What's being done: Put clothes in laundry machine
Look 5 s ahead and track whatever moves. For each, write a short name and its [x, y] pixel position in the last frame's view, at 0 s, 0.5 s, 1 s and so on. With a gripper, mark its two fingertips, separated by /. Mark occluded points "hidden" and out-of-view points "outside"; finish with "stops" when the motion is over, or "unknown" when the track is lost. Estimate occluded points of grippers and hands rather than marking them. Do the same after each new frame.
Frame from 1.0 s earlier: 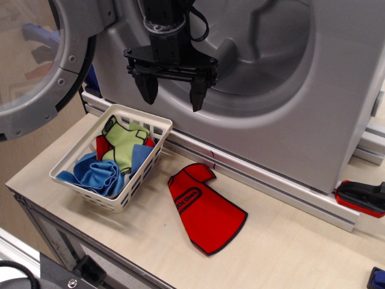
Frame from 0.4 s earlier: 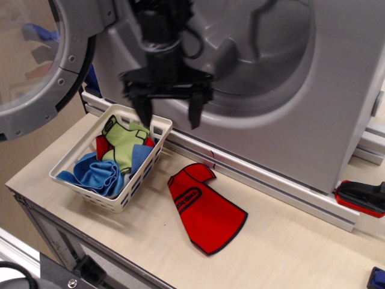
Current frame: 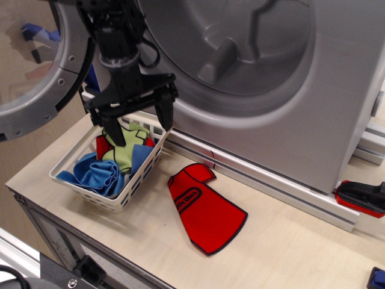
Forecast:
white plastic laundry basket: [112, 158] [112, 158] [112, 158] [112, 158] [112, 158] [122, 168] [125, 166] stops
crumpled blue cloth: [94, 175] [94, 175] [94, 176] [96, 179] [97, 178] [106, 160] [124, 113] [151, 76] [188, 66] [214, 48] [217, 51]
green felt garment: [123, 143] [123, 144] [124, 146] [125, 151] [128, 151] [146, 144] [179, 101] [210, 59] [245, 49] [268, 32] [268, 32]
blue felt trousers: [140, 160] [140, 160] [140, 160] [139, 163] [138, 164] [147, 169] [177, 134] [202, 98] [237, 86] [261, 68] [266, 67]
white cloth: [117, 184] [117, 184] [117, 184] [115, 186] [109, 187] [110, 178] [126, 137] [149, 99] [186, 87] [211, 70] [221, 78]
small red felt garment: [118, 146] [118, 146] [119, 148] [123, 151] [125, 151] [144, 145] [177, 102] [208, 65] [242, 57] [265, 38] [270, 34]
black robot gripper: [122, 146]/[168, 131] [108, 158]/[143, 132] [102, 175]/[131, 148] [101, 182]/[130, 162] [110, 177]/[128, 167] [123, 156]/[141, 153] [146, 108]/[167, 110] [165, 72]/[193, 74] [203, 63]/[227, 64] [229, 47]/[250, 45] [221, 51]/[264, 44]

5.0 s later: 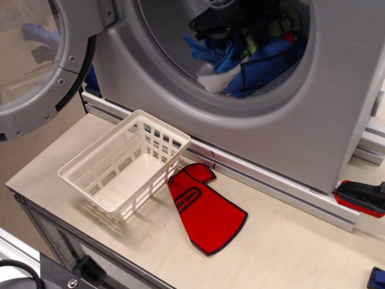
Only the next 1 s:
crumpled blue cloth: [217, 51] [206, 61] [206, 58]
green felt garment: [268, 32] [265, 41] [264, 43]
blue felt trousers: [266, 67] [261, 72] [260, 73]
white cloth: [221, 78] [216, 85] [215, 86]
small red felt garment: [270, 34] [262, 37] [260, 37]
black robot gripper: [221, 51]/[264, 44] [195, 62]/[242, 62] [153, 82]/[200, 84]

